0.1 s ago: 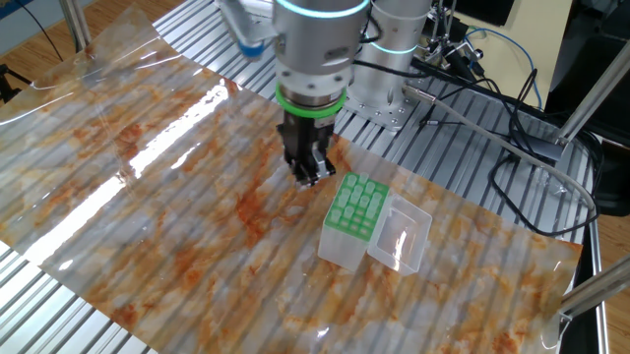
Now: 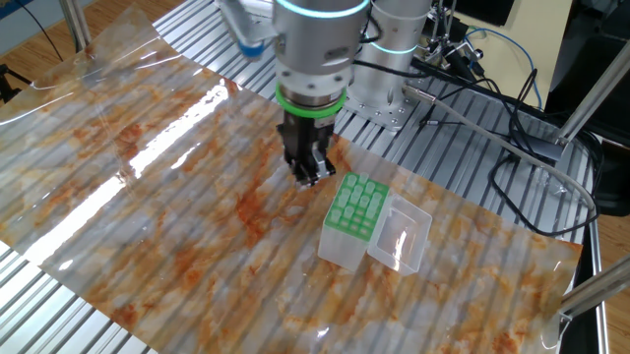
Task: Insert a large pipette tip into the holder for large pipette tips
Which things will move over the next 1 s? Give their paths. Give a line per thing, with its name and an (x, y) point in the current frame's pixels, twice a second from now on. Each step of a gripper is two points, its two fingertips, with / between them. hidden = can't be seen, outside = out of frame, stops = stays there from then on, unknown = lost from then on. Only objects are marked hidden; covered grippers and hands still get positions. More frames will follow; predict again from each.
gripper: (309, 186)/(309, 186) (292, 188)/(292, 188) (275, 188)/(275, 188)

